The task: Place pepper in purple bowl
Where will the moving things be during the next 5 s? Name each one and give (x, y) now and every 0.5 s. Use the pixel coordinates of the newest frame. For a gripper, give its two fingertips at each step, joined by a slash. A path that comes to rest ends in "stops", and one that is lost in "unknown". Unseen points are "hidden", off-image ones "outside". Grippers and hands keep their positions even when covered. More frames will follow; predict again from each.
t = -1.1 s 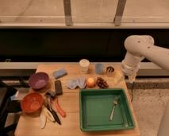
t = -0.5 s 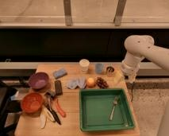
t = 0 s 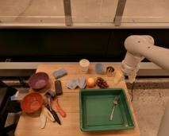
robot's right gripper: (116, 84)/(132, 82) (116, 84)/(132, 82) (115, 86)/(130, 81) (100, 88)/(114, 81) (76, 96)/(89, 86) (60, 104)/(72, 92) (60, 105)/(72, 92) (48, 106)/(61, 93) (53, 104)/(66, 92) (58, 104)/(70, 92) (57, 108)/(70, 97)

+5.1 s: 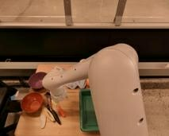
red chili pepper: (60, 109) (60, 109) (60, 109) (60, 109) (62, 107) (67, 96) (59, 87) (51, 79) (41, 73) (33, 73) (31, 74)
robot's right gripper: (57, 109)/(69, 98) (58, 110)/(70, 99) (57, 112)/(69, 101) (57, 112)/(65, 105) (63, 108)/(63, 107) (68, 97)/(69, 97) (70, 86)/(71, 85) (58, 77)/(58, 77) (44, 73)/(45, 73) (34, 73)/(35, 73) (33, 75)/(36, 73)

